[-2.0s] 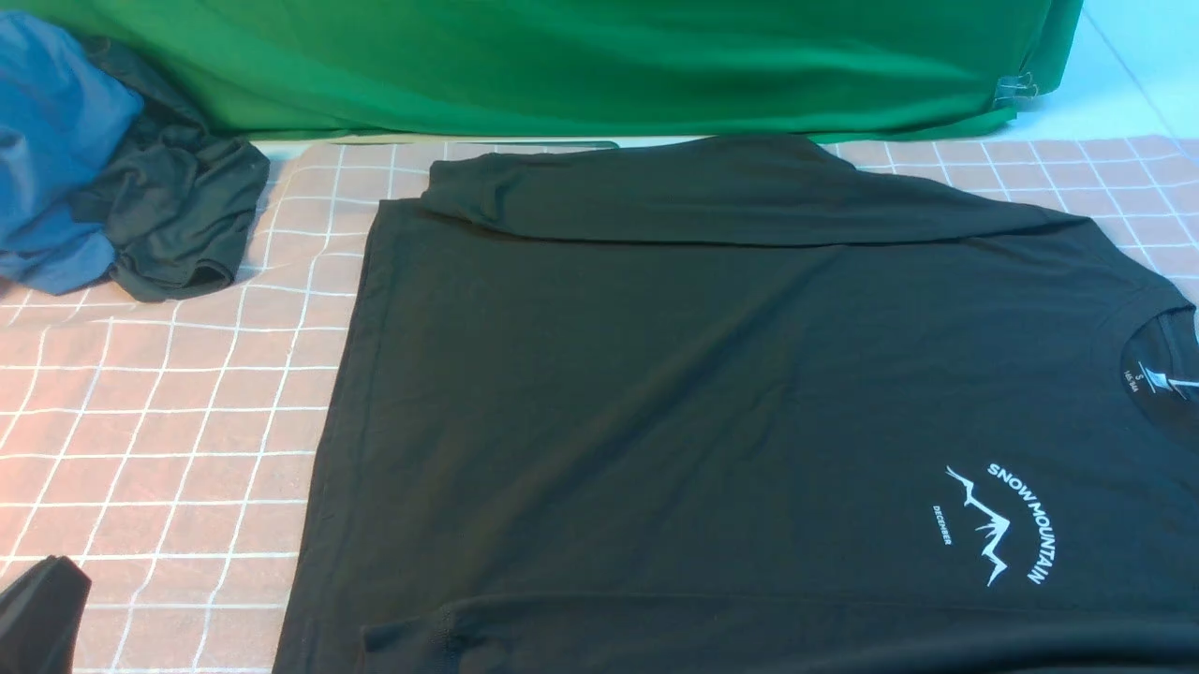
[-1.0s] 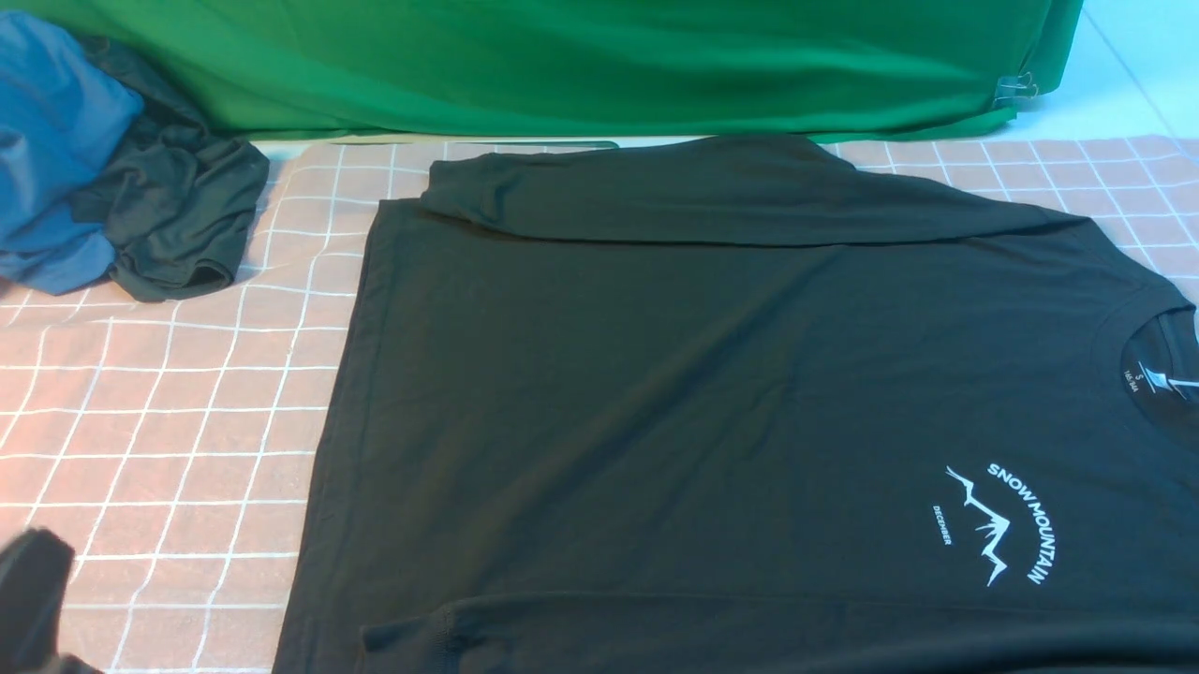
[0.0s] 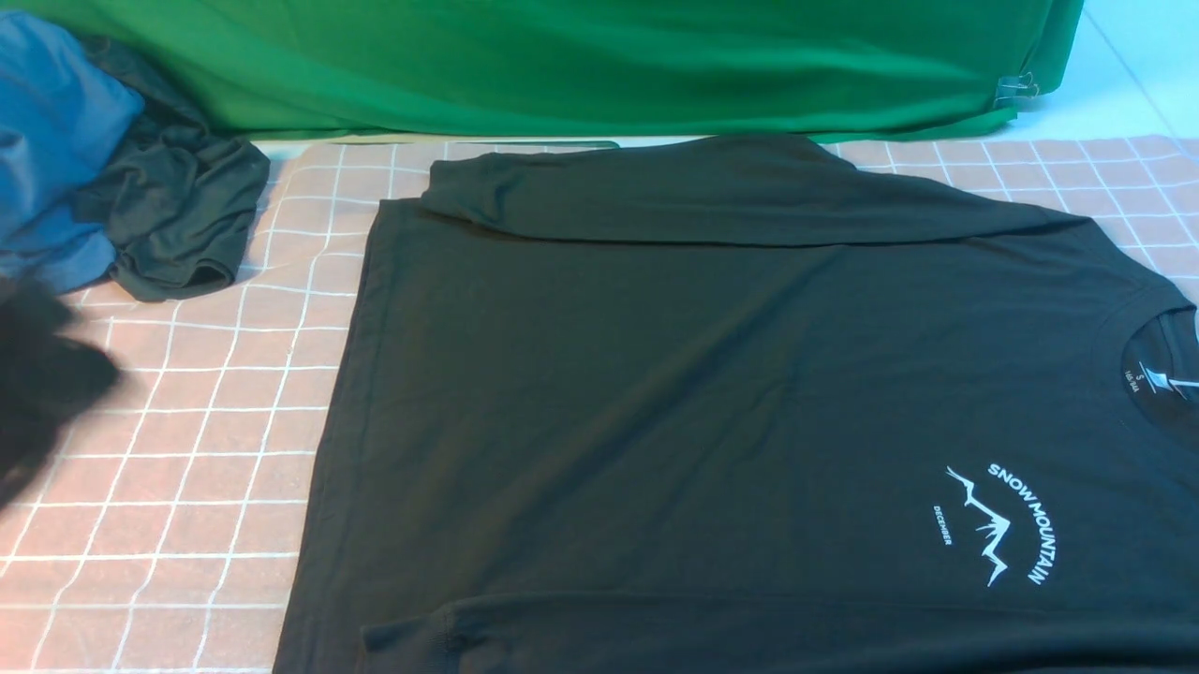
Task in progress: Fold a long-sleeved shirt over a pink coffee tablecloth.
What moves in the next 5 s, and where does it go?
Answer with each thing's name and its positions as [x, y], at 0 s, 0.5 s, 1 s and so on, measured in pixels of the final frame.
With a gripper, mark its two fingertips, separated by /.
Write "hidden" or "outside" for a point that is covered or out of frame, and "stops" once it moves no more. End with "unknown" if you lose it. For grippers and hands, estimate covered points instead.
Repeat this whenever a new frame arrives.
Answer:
robot's left gripper: [114, 384]/[121, 379] [381, 608]/[383, 608] [397, 650]/[416, 654] [376, 622]/[462, 653] [391, 636]/[446, 655] [393, 642]/[410, 647] [348, 647]/[403, 665] [348, 636]/[385, 650] [330, 672]/outside [349, 584]/[356, 587] [348, 357]/[356, 358]
robot's right gripper: outside outside [1184, 471]/[1191, 469] [1099, 482]/[1105, 479] [1097, 480]/[1104, 477] [1097, 478]/[1103, 475] [1097, 476]/[1103, 473] [1097, 476]/[1103, 473] [1096, 474]/[1102, 471] [1093, 466]/[1101, 462] [1092, 462]/[1101, 458]

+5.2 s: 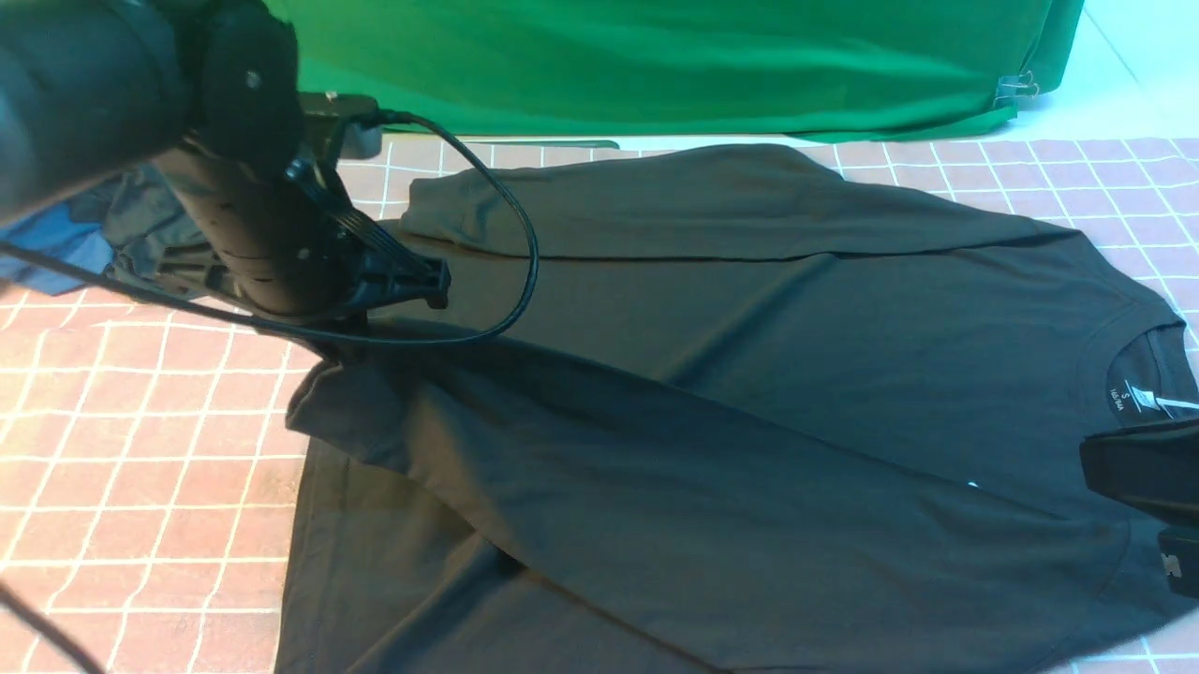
dark long-sleeved shirt: [723, 431] [723, 431] [723, 431] [723, 431] [723, 431] [716, 435] [703, 442] stops
robot's left gripper: [345, 344]/[353, 345] [351, 311]/[376, 316] [285, 523]/[331, 523] outside outside outside outside [243, 369]/[277, 360] [348, 200]/[376, 186] [361, 236]/[420, 207] [384, 235]/[412, 222]
robot's right gripper: [1092, 461]/[1101, 457] [1091, 461]/[1102, 456] [1091, 463]/[1102, 458] [1090, 457]/[1101, 451] [1087, 438]/[1098, 433] stops

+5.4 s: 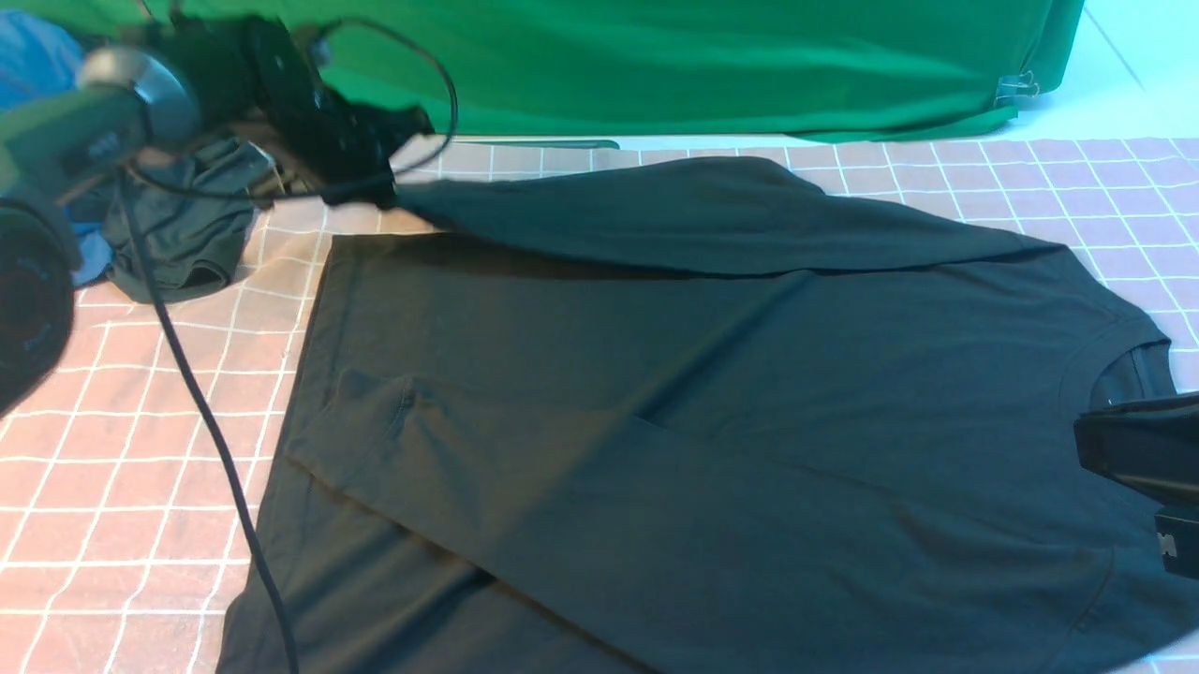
dark long-sleeved shirt: [701, 444] [700, 450] [698, 457] [697, 464] stops
robot's left gripper: [385, 192]/[390, 190] [351, 154]/[357, 152] [323, 201]/[330, 200] [267, 314]/[275, 312] [262, 460]/[270, 458] [214, 510]/[279, 498] [337, 512]/[364, 510] [429, 471]/[431, 470] [430, 468]/[432, 467] [433, 460]/[435, 460] [436, 452]/[439, 451]
robot's right gripper: [1084, 439]/[1101, 430] [1083, 439]/[1102, 430] [1082, 439]/[1104, 428] [1082, 439]/[1105, 428] [1082, 440]/[1105, 428] [1082, 438]/[1104, 426] [1193, 324]/outside [1029, 287]/[1068, 282] [917, 318]/[968, 306] [931, 313]/[938, 311] [911, 258]/[926, 253]

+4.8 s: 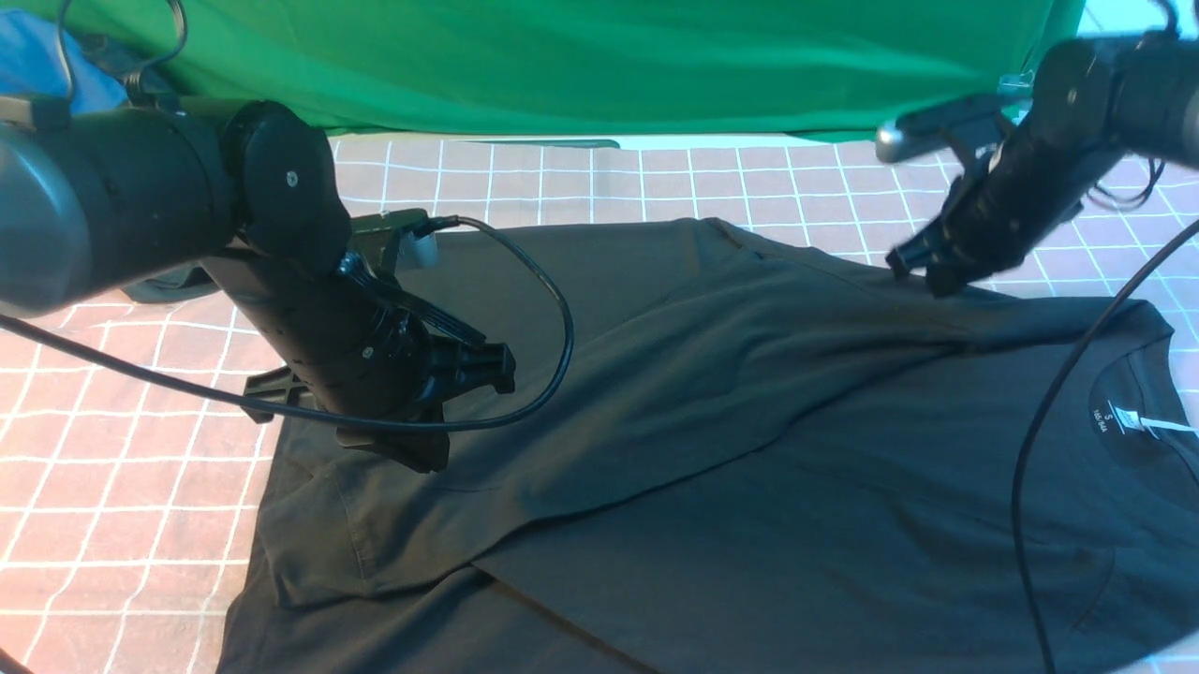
robot's left gripper: [435, 455]/[437, 455] [439, 447]/[442, 447] [441, 445]/[443, 445] [441, 445]/[443, 445] [441, 444]/[443, 444] [443, 438]/[445, 438] [444, 437]/[446, 437] [444, 437]/[446, 437] [444, 437]/[446, 437] [432, 430]/[434, 430] [297, 588]/[300, 587]
robot's right gripper: [933, 286]/[937, 285] [858, 303]/[900, 291] [869, 297]/[882, 292] [869, 261]/[873, 260] [886, 263]/[899, 258] [875, 313]/[910, 297] [896, 290]/[900, 288] [908, 237]/[912, 236] [925, 193]/[938, 187] [966, 121]/[971, 120] [1050, 317]/[1055, 316]

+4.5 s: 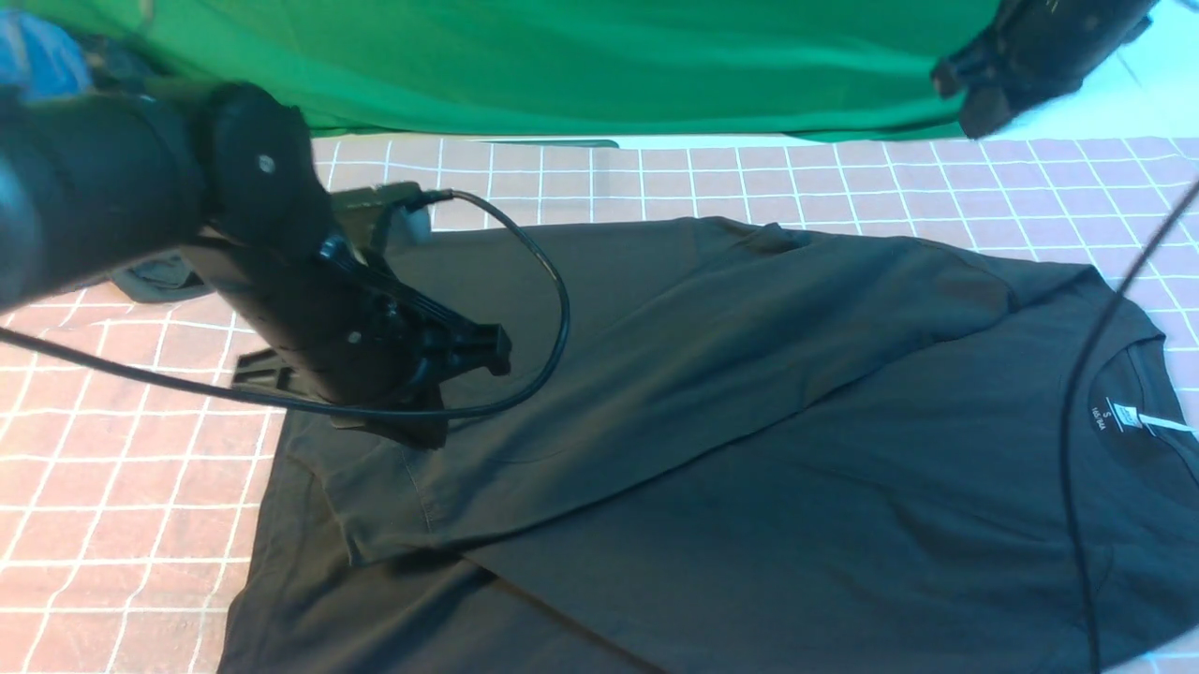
dark long-sleeved shirt: [704, 459] [704, 459] [704, 459] [704, 459] [704, 459] [704, 459] [704, 459] [703, 459] [702, 456] [696, 441] [690, 419]
robot's left gripper: [432, 430]/[434, 430] [297, 588]/[300, 587] outside outside outside outside [142, 667]/[148, 666] [152, 652]/[158, 650] [159, 610]/[165, 609] [152, 505]/[158, 503] [227, 397]/[232, 395]
robot's right gripper: [966, 121]/[971, 120] [1050, 317]/[1055, 316] [1060, 419]/[1065, 417] [1012, 399]/[1016, 398] [1010, 401]/[1015, 399] [1037, 467]/[1042, 465] [1050, 662]/[1095, 628] outside/[1065, 648] [1032, 667]/[1036, 662] [1035, 559]/[1040, 554] [1057, 476]/[1062, 473]

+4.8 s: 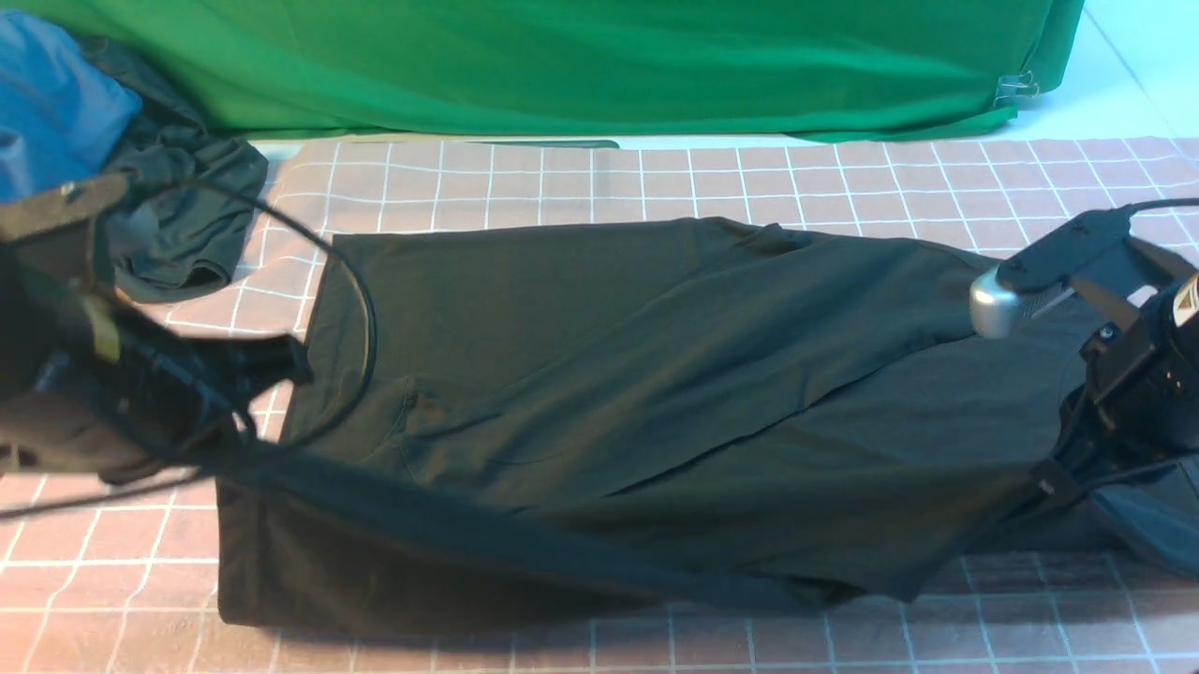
dark long-sleeved shirt: [689, 423] [691, 413] [691, 406] [691, 406] [691, 406] [693, 405] stops
robot's left gripper: [210, 444]/[216, 442] [259, 387]/[264, 385] [269, 399]/[274, 397] [270, 400]/[275, 398] [270, 400]/[275, 398] [270, 399]/[275, 398] [268, 355]/[273, 353] [268, 355]/[273, 353] [268, 356]/[273, 354] [267, 358]/[272, 356] [275, 344]/[280, 342]
robot's right gripper: [1062, 479]/[1067, 475] [1003, 439]/[1008, 436] [957, 418]/[1009, 389] [824, 426]/[867, 394] [809, 432]/[855, 405] [820, 437]/[829, 432] [835, 386]/[839, 384] [804, 444]/[852, 421] [781, 436]/[830, 417] [799, 451]/[808, 447] [871, 383]/[878, 380]

